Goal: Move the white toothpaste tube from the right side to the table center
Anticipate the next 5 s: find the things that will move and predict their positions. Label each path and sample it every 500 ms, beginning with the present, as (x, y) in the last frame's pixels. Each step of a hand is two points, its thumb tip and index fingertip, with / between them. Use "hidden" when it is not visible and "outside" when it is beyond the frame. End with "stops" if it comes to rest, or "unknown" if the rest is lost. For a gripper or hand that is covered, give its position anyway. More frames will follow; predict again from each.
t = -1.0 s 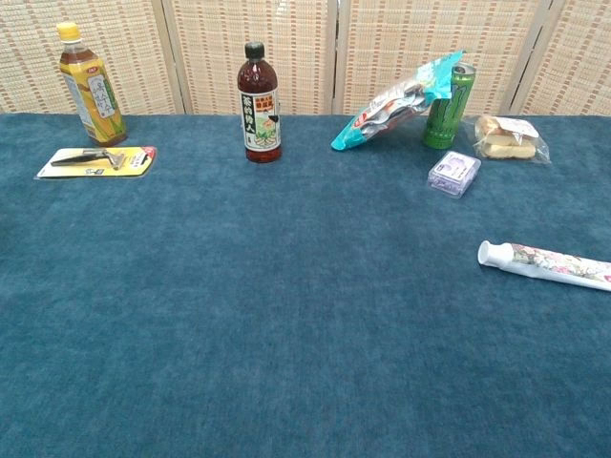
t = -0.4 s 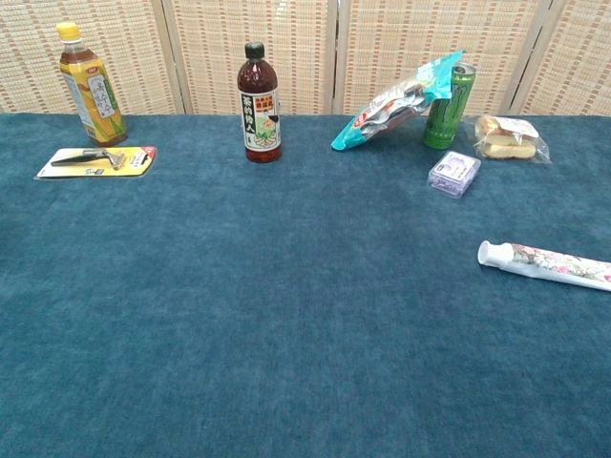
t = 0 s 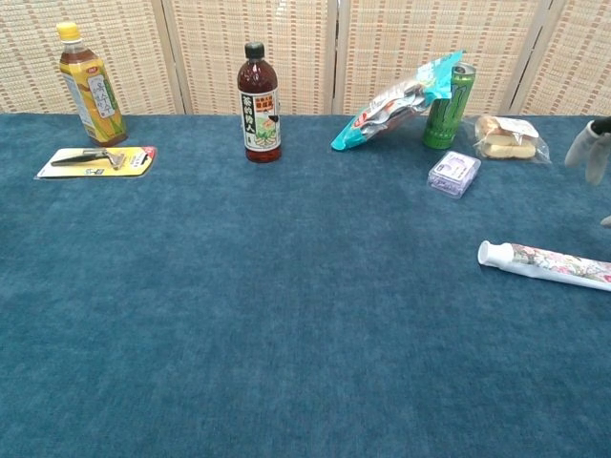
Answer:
white floral toothpaste tube: (557, 266) (557, 266) (557, 266) (557, 267) (557, 268) (547, 264) (522, 243) (454, 210) (383, 205) (332, 202) (319, 203)
left robot hand: outside outside outside outside outside outside outside (13, 176)/(93, 94) (54, 199)/(145, 120) (96, 229)/(200, 156) (123, 256)/(228, 197)
right robot hand: (602, 223)/(593, 182) (567, 262)/(558, 224) (542, 278)/(532, 240) (532, 281)/(530, 250) (534, 276)/(536, 254) (519, 267)/(526, 247) (487, 244)/(493, 223) (420, 214)/(421, 193) (352, 215)/(349, 191) (301, 213)/(298, 188) (286, 214)/(284, 188)

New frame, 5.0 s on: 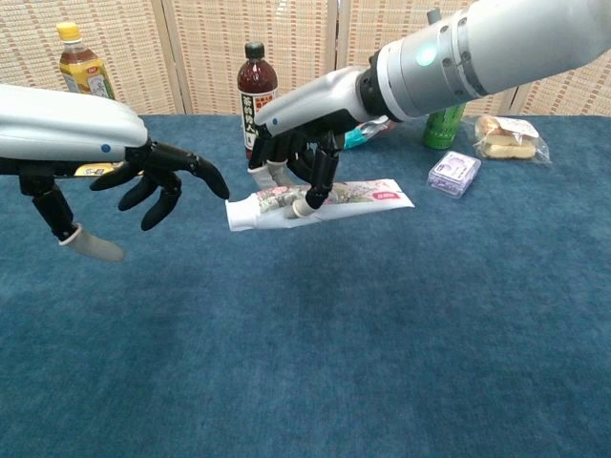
white floral toothpaste tube: (319, 203) (318, 201) (319, 198) (322, 189) (326, 179) (325, 173) (317, 163) (330, 166) (355, 193) (318, 244) (318, 245)
left robot hand: (122, 256)/(227, 197) (133, 260)/(235, 206) (133, 261)/(233, 212) (130, 262)/(230, 212) (124, 266)/(223, 217) (124, 267)/(221, 221) (134, 267)/(230, 220) (116, 252)/(212, 203) (89, 236)/(184, 184) (93, 228)/(185, 174) (76, 198)/(158, 135)
right robot hand: (286, 214)/(284, 188) (283, 212)/(283, 186) (280, 214)/(281, 186) (283, 206)/(285, 179) (285, 198)/(287, 171) (283, 191)/(287, 164) (273, 178)/(279, 150) (289, 180)/(294, 153) (318, 204)/(325, 179) (345, 220)/(312, 187) (430, 162)/(382, 87)

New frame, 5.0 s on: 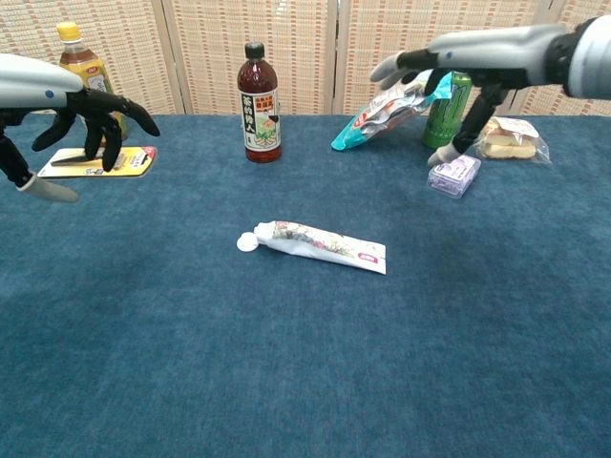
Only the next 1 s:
left robot hand: (76, 198)/(158, 135) (0, 157)/(6, 94) outside
right robot hand: (430, 162)/(382, 87) (609, 124)/(601, 60) outside

